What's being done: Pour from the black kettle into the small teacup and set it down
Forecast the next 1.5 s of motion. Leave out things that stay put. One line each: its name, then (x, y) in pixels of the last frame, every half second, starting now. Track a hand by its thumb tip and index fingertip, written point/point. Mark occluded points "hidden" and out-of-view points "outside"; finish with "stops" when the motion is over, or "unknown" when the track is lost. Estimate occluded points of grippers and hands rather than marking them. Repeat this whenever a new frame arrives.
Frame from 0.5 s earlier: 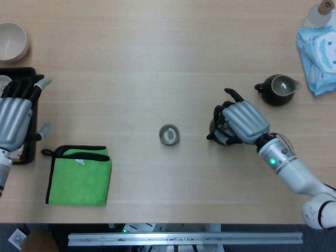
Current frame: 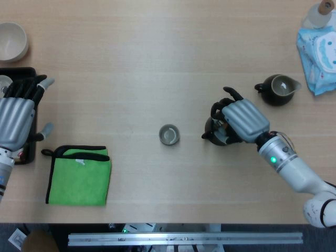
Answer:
left robot hand: (51, 124)/(53, 80) (52, 125)/(55, 80) (51, 123)/(55, 79) (47, 120)/(49, 74)
right robot hand: (215, 133)/(214, 123) (219, 139)/(204, 108) (225, 136)/(206, 87) (267, 114)/(259, 56)

